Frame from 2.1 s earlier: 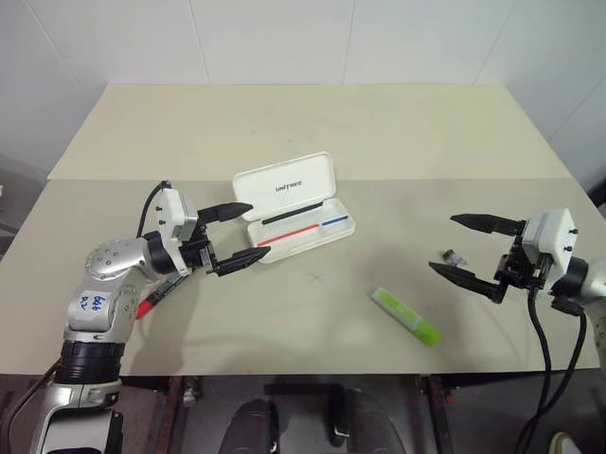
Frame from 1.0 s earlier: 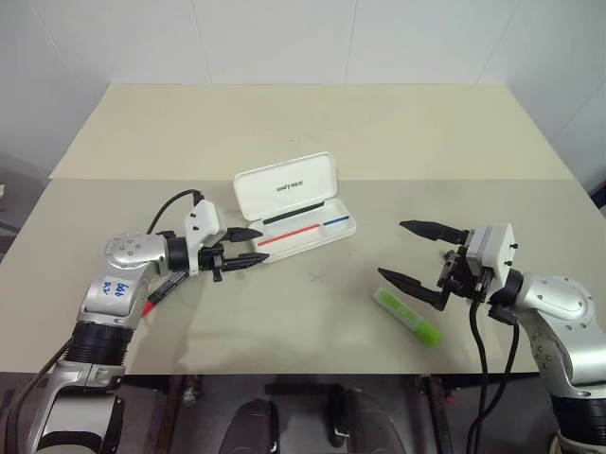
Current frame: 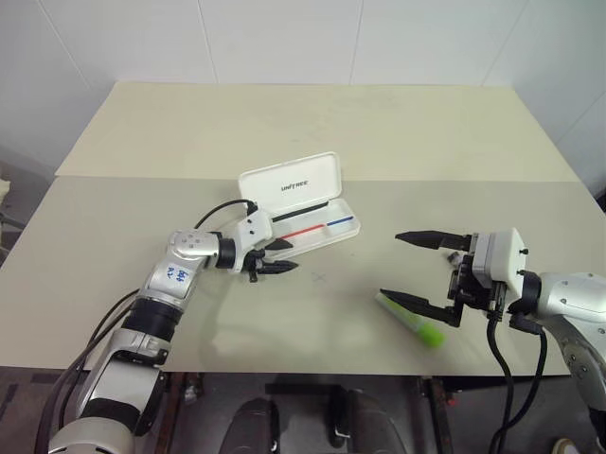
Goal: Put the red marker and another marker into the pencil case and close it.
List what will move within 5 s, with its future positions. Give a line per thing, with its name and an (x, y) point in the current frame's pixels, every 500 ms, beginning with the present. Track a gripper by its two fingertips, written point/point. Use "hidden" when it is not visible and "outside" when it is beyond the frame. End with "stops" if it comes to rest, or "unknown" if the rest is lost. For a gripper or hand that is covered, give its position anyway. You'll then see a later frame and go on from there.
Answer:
white pencil case: (298, 207) (304, 205) (325, 233) (321, 249) (321, 250) (322, 249) (323, 249) (321, 249) stops
left gripper: (294, 246)/(298, 265) (293, 247)/(295, 254) (303, 273)/(305, 281) (297, 291)/(299, 299) (294, 292)/(295, 311) (289, 290)/(290, 322) (285, 288)/(286, 334) (239, 281)/(246, 325) (178, 271)/(193, 311) (127, 267)/(151, 301) (150, 268)/(168, 293)
right gripper: (395, 236)/(380, 289) (405, 232)/(390, 286) (410, 230)/(396, 283) (409, 232)/(396, 285) (402, 231)/(389, 283) (393, 230)/(382, 282) (384, 229)/(375, 280) (378, 228)/(370, 279) (371, 224)/(363, 277) stops

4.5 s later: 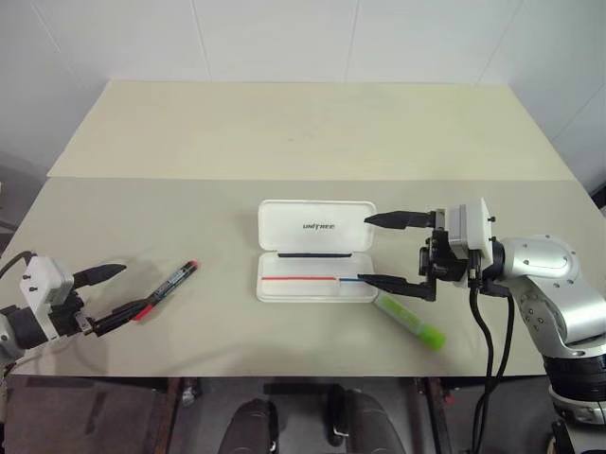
red and black marker: (167, 289) (173, 285) (179, 281) (191, 273) (232, 254) (295, 253) (315, 262) stops
left gripper: (127, 267)/(151, 301) (150, 268)/(168, 293) (174, 269)/(184, 286) (198, 266)/(203, 276) (236, 246)/(241, 260) (298, 247)/(300, 260) (318, 252)/(320, 271) (332, 237)/(332, 283) (320, 233)/(319, 284) (272, 241)/(270, 294) (269, 242)/(266, 296)
right gripper: (364, 220)/(357, 275) (366, 222)/(360, 278) (369, 224)/(363, 281) (372, 227)/(365, 283) (378, 229)/(367, 282) (396, 231)/(378, 284) (402, 229)/(380, 280) (401, 228)/(379, 279) (425, 230)/(401, 276) (445, 270)/(421, 306) (423, 301)/(398, 332)

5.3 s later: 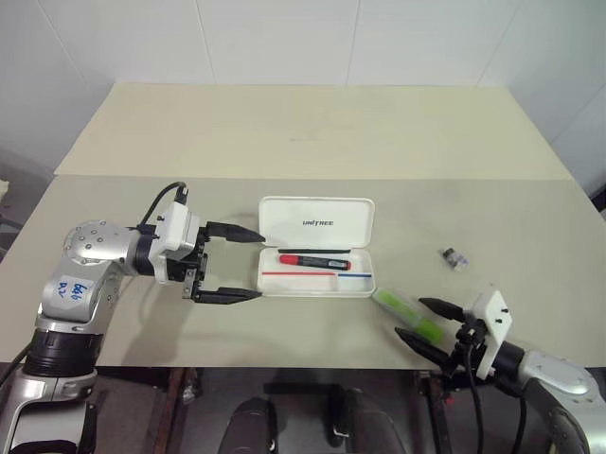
white pencil case: (317, 247) (317, 247) (315, 247) (311, 248) (307, 248) (304, 248) (303, 248) (308, 248) (305, 248) (307, 248) (315, 247)
red and black marker: (314, 262) (314, 262) (314, 262) (310, 263) (306, 263) (303, 263) (302, 263) (308, 263) (304, 263) (307, 263) (314, 262)
green highlighter: (407, 315) (404, 320) (437, 292) (347, 280) (301, 279) (288, 282) (285, 284) (289, 284) (286, 284) (288, 284) (295, 283)
small black and gray eraser: (455, 258) (455, 258) (454, 258) hidden hidden (442, 253) (441, 253) hidden (443, 253) (446, 253) (451, 258)
left gripper: (266, 240)/(262, 294) (247, 239)/(243, 292) (230, 241)/(231, 290) (227, 251)/(229, 298) (226, 255)/(229, 303) (226, 255)/(231, 303) (227, 253)/(232, 301) (238, 251)/(241, 299) (283, 236)/(286, 287) (296, 228)/(299, 281) (297, 226)/(300, 279)
right gripper: (418, 299)/(394, 328) (407, 312)/(395, 325) (438, 284)/(426, 301) (346, 270)/(341, 290) (300, 268)/(298, 289) (286, 272)/(287, 291) (270, 255)/(274, 303) (324, 237)/(320, 286) (448, 223)/(424, 251) (453, 231)/(427, 254) (445, 250)/(437, 257)

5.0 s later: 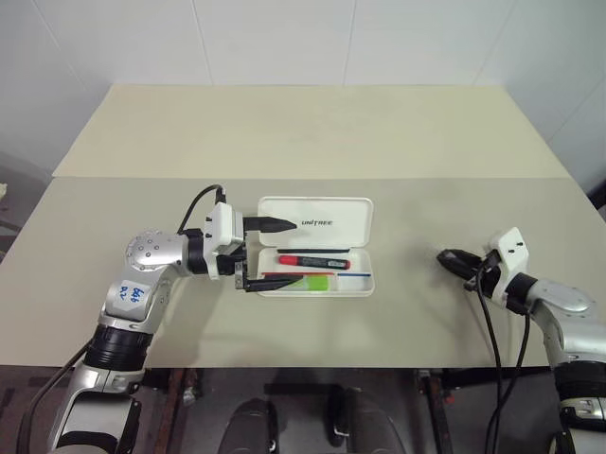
small black and gray eraser: (451, 258) (418, 232) (351, 270) (354, 279) (345, 278) (347, 271) (350, 271) (351, 272) (352, 272) stops
left gripper: (297, 226)/(300, 279) (279, 235)/(285, 284) (258, 241)/(267, 288) (257, 244)/(267, 291) (257, 242)/(267, 289) (255, 237)/(266, 285) (240, 230)/(254, 276) (224, 231)/(232, 256) (209, 226)/(211, 231) (242, 212)/(244, 217) (272, 203)/(274, 208)
right gripper: (445, 250)/(437, 257) (410, 223)/(403, 232) (342, 262)/(337, 275) (344, 273)/(341, 286) (336, 271)/(333, 290) (344, 254)/(344, 296) (390, 235)/(378, 276) (399, 227)/(387, 271) (397, 220)/(387, 270) (395, 220)/(384, 266) (393, 219)/(382, 264)

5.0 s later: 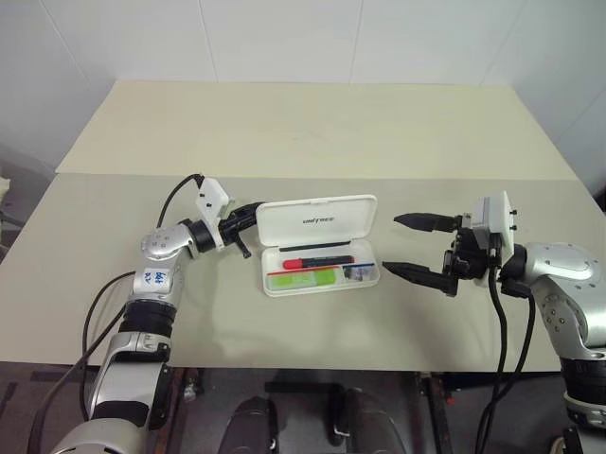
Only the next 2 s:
white pencil case: (318, 245) (324, 265) (325, 268) (321, 268) (319, 268)
left gripper: (272, 203)/(274, 208) (294, 242)/(294, 246) (314, 266)/(314, 270) (301, 254)/(301, 258) (242, 233)/(252, 266)

